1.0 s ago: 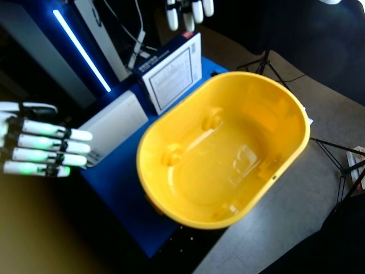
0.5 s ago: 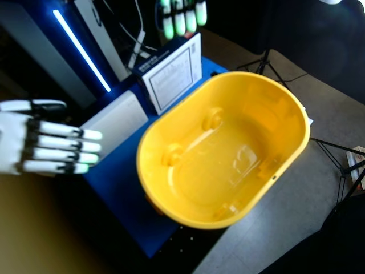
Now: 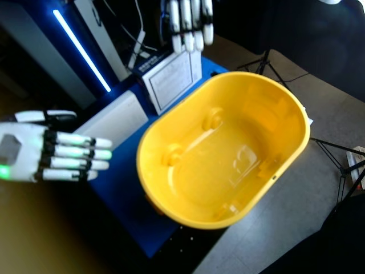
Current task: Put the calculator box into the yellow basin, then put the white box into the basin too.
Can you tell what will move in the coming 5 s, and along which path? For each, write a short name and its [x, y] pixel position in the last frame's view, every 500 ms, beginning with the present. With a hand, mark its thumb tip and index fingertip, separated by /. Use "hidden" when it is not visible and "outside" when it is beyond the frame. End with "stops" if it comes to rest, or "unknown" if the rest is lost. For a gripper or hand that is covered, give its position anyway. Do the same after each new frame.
dark blue and white calculator box: [170, 73] [169, 73] [161, 61] [153, 49] [145, 37] [163, 54] [191, 97] [207, 126] [217, 139] [245, 150] [245, 150]
flat white box: [109, 130] [107, 130] [101, 127] [95, 125] [89, 122] [92, 125] [95, 123] [97, 123] [98, 121] [90, 112] [81, 87]
left robot hand: [76, 116]/[111, 143] [84, 124]/[121, 152] [82, 127]/[113, 149] [79, 130]/[105, 145] [77, 132]/[97, 141] [80, 136]/[103, 144] [83, 135]/[106, 143] [84, 135]/[106, 144] [83, 131]/[106, 139] [69, 119]/[91, 129] [46, 87]/[66, 97]
right robot hand: [164, 43]/[178, 53] [169, 51]/[187, 70] [166, 37]/[180, 55] [162, 23]/[174, 39] [159, 9]/[167, 23] [171, 16]/[185, 29] [195, 55]/[212, 70] [210, 82]/[234, 103] [206, 85]/[265, 99] [219, 64]/[297, 55] [256, 50]/[321, 16]

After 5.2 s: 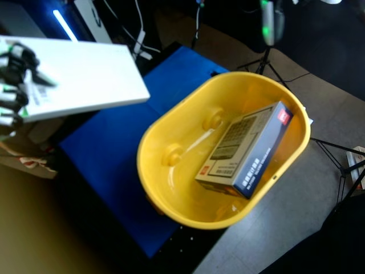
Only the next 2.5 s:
flat white box: [78, 77] [103, 81] [142, 97] [177, 105] [209, 105] [207, 104]
left robot hand: [37, 74]/[56, 85] [56, 73]/[77, 85] [109, 87]/[139, 90] [128, 97]/[158, 59] [113, 103]/[139, 6] [46, 105]/[57, 0]
right robot hand: [271, 45]/[331, 0] [278, 52]/[347, 0] [265, 62]/[358, 34] [251, 64]/[351, 58] [242, 58]/[327, 59] [241, 15]/[314, 0]

